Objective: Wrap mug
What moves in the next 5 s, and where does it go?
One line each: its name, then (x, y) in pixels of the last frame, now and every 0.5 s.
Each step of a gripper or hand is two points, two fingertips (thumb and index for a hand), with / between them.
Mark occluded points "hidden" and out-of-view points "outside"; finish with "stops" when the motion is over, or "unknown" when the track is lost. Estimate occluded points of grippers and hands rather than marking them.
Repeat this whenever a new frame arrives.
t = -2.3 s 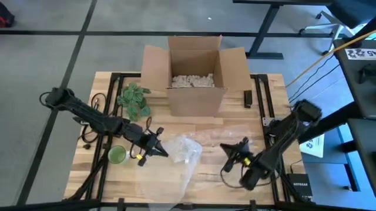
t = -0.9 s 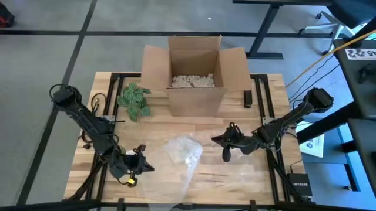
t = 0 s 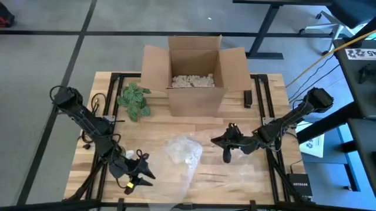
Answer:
bubble wrap sheet: (172, 170) (172, 169) (174, 168) (177, 166) (178, 166) (178, 168) stops
left gripper: (156, 178)/(153, 185) (157, 182)/(155, 189) (159, 185)/(156, 191) (160, 181)/(159, 185) (160, 180)/(159, 182) (159, 179)/(158, 181) (160, 178)/(159, 181) (161, 178)/(160, 180) (164, 177)/(163, 179) (164, 192)/(163, 195) (165, 196)/(164, 203)
hand on the left: outside outside outside outside outside (42, 64)/(49, 73) (97, 25)/(102, 35) (126, 6)/(129, 15) outside outside outside

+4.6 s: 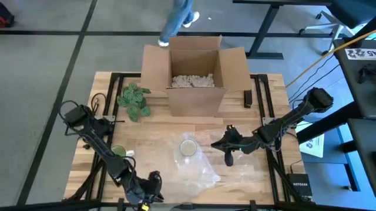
left gripper: (164, 198)/(163, 202) (165, 195)/(164, 204) (163, 198)/(160, 208) (164, 196)/(163, 203) (163, 198)/(162, 203) (161, 200)/(160, 203) (151, 177)/(150, 179) (147, 165)/(147, 168) (147, 155)/(149, 158) (144, 149)/(145, 152) (143, 149)/(143, 152)

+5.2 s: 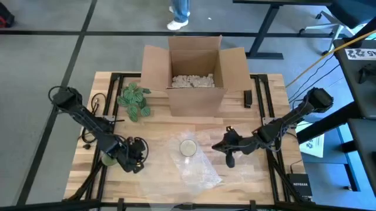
left gripper: (143, 150)/(143, 153) (148, 156)/(148, 159) (154, 163)/(153, 165) (159, 155)/(158, 157) (164, 147)/(163, 149) (162, 150)/(162, 152) (160, 152)/(160, 155) (157, 166)/(156, 169) (154, 175)/(153, 177) (154, 168)/(153, 174) (154, 170)/(153, 183)
right gripper: (211, 147)/(212, 149) (211, 147)/(212, 149) (211, 147)/(212, 149) (211, 147)/(211, 149) (210, 148)/(210, 149) (205, 149)/(206, 151) (201, 150)/(201, 152) stops
hand on the left: outside outside outside outside outside outside (149, 10)/(143, 11) (173, 2)/(173, 6) outside (136, 18)/(131, 23) outside
hand on the right: outside outside outside outside (189, 7)/(192, 14) outside outside outside outside outside (150, 33)/(155, 36)

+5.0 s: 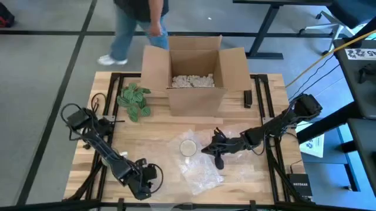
bubble wrap sheet: (181, 168) (181, 168) (183, 168) (186, 166) (189, 164) (193, 162) (194, 161) (194, 159) (190, 161) (183, 166) (182, 168)
left gripper: (154, 170)/(153, 183) (156, 171)/(154, 179) (157, 170)/(157, 173) (165, 163)/(164, 165) (172, 156)/(171, 159) (180, 152)/(180, 155) (184, 146)/(183, 148) (186, 137)/(187, 142) (188, 132)/(190, 138) (184, 132)/(186, 137) (169, 157)/(170, 163)
hand on the left: outside outside outside outside outside outside outside (25, 99)/(30, 107) (44, 79)/(46, 87) (66, 64)/(67, 73) (102, 46)/(102, 56)
hand on the right: (150, 33)/(155, 36) (89, 50)/(95, 55) (74, 74)/(84, 77) (45, 113)/(52, 116) (22, 146)/(29, 149) outside outside outside outside outside outside

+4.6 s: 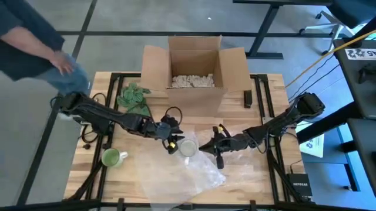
bubble wrap sheet: (181, 168) (182, 168) (182, 168) (182, 168) (183, 168) (184, 167) (188, 163) (191, 159) (194, 155) (197, 153) (200, 150)
left gripper: (183, 132)/(185, 137) (165, 164)/(166, 169) (162, 176)/(162, 185) (164, 179)/(162, 191) (165, 180)/(164, 188) (168, 178)/(167, 182) (174, 168)/(173, 171) (180, 157)/(179, 160) (185, 148)/(185, 150) (186, 144)/(186, 146) (187, 140)/(187, 142)
right gripper: (199, 148)/(199, 149) (200, 148)/(200, 150) (200, 149)/(200, 151) (200, 149)/(200, 151) (200, 149)/(201, 151) (200, 150)/(201, 151) (199, 150)/(200, 152) (198, 151)/(199, 153) (197, 152)/(197, 153) (193, 151)/(194, 153) (190, 150)/(190, 152)
hand on the left: (70, 62)/(71, 72) (110, 43)/(110, 52) (139, 41)/(136, 49) (189, 33)/(186, 40) (241, 36)/(238, 43) (282, 41)/(279, 49) outside outside outside outside outside

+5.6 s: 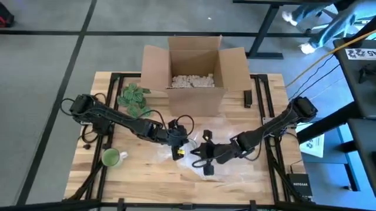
left gripper: (189, 140)/(189, 142) (190, 141)/(190, 146) (190, 137)/(190, 143) (178, 144)/(179, 150) (175, 151)/(174, 157) (168, 150)/(169, 157) (161, 151)/(163, 158) (156, 159)/(158, 166) (158, 146)/(161, 152) (160, 139)/(165, 144) (163, 134)/(163, 138)
right gripper: (190, 151)/(190, 153) (189, 152)/(190, 154) (188, 149)/(189, 151) (189, 144)/(190, 146) (187, 146)/(188, 148) (184, 145)/(185, 147) (181, 144)/(182, 146) (179, 145)/(180, 147) stops

